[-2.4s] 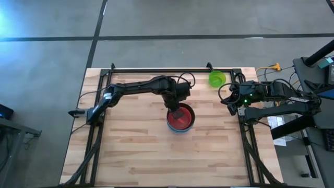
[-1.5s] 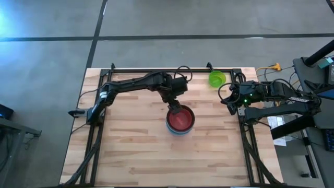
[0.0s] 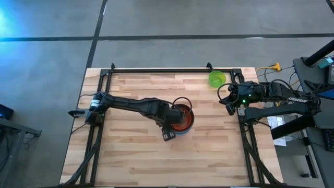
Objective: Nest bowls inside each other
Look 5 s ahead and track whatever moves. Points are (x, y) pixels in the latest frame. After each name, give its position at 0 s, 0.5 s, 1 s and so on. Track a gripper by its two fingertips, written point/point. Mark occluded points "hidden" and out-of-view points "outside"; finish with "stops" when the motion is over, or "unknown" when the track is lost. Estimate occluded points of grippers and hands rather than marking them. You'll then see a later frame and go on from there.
robot's left gripper: (168, 122)/(170, 128) (190, 102)/(193, 108) (187, 99)/(190, 105) (184, 102)/(187, 107) (186, 103)/(189, 108) (186, 103)/(189, 108) (177, 116)/(178, 123) (175, 118)/(177, 124) (174, 118)/(175, 125) (170, 106)/(172, 113) (142, 98)/(145, 104)
robot's right gripper: (219, 102)/(219, 102) (219, 101)/(219, 101) (219, 101)/(219, 101) (218, 101)/(218, 101) (218, 101)/(218, 101) (218, 102)/(218, 102) (219, 102)/(219, 102) (218, 102)/(218, 102) (218, 102)/(218, 102) (207, 94)/(207, 94) (201, 68)/(201, 68)

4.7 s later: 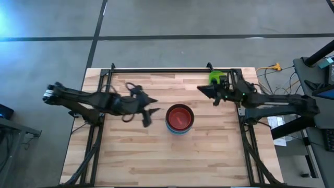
green bowl: (217, 79) (217, 79) (217, 79) (217, 78) (217, 77) (215, 77) (207, 90) (202, 111) (176, 121) (170, 118) (176, 114)
robot's left gripper: (159, 101)/(161, 107) (135, 96)/(137, 102) (131, 97)/(133, 102) (137, 99)/(139, 105) (139, 101)/(141, 106) (143, 103)/(145, 108) (150, 103)/(152, 108) (151, 102)/(153, 107) (148, 112)/(148, 117) (137, 114)/(137, 119) (136, 116)/(136, 121)
robot's right gripper: (197, 87)/(197, 87) (197, 70)/(198, 70) (206, 75)/(209, 73) (209, 83)/(212, 80) (211, 86)/(211, 86) (209, 78)/(209, 78) (210, 89)/(210, 89) (213, 115)/(213, 115) (180, 130)/(180, 130) (172, 129)/(172, 129) (180, 124)/(180, 124)

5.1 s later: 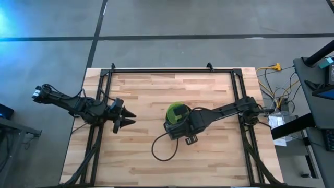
robot's left gripper: (136, 116)/(136, 121) (136, 117)/(136, 122) (136, 117)/(136, 122) (136, 117)/(136, 122) (142, 117)/(141, 122) (160, 113)/(160, 118) (172, 108)/(172, 114) (173, 109)/(174, 115) (173, 109)/(174, 115) (172, 106)/(173, 112) (172, 111)/(172, 117)
robot's right gripper: (181, 124)/(181, 124) (183, 125)/(183, 125) (184, 127)/(183, 127) (183, 127)/(182, 125) (181, 120)/(181, 118) (186, 116)/(186, 115) (186, 120)/(186, 118) (186, 118)/(187, 117) (187, 120)/(187, 119) (188, 126)/(187, 125) (189, 127)/(189, 126)

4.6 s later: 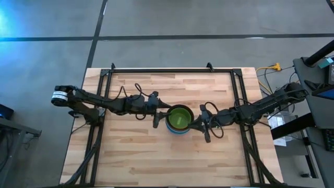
robot's left gripper: (172, 107)/(173, 112) (171, 111)/(172, 117) (173, 115)/(173, 120) (174, 125)/(174, 128) (174, 119)/(174, 122) (173, 119)/(173, 122) (173, 121)/(173, 124) (165, 107)/(165, 110) (135, 76)/(135, 79) (105, 69)/(106, 71) (111, 81)/(111, 83)
robot's right gripper: (188, 126)/(188, 125) (189, 127)/(189, 126) (188, 124)/(188, 123) (188, 123)/(188, 121) (190, 114)/(190, 112) (187, 111)/(188, 110) (187, 110)/(187, 109) (186, 108)/(185, 106) (215, 70)/(215, 69) (247, 56)/(246, 55) (254, 68)/(253, 68)

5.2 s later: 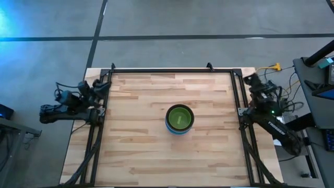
robot's left gripper: (115, 83)/(115, 84) (126, 97)/(126, 97) (135, 109)/(135, 109) (134, 110)/(134, 110) (132, 109)/(132, 109) (133, 112)/(133, 112) stops
robot's right gripper: (257, 73)/(256, 72) (230, 87)/(230, 87) (215, 99)/(215, 99) (211, 108)/(211, 108) (208, 113)/(208, 113) stops

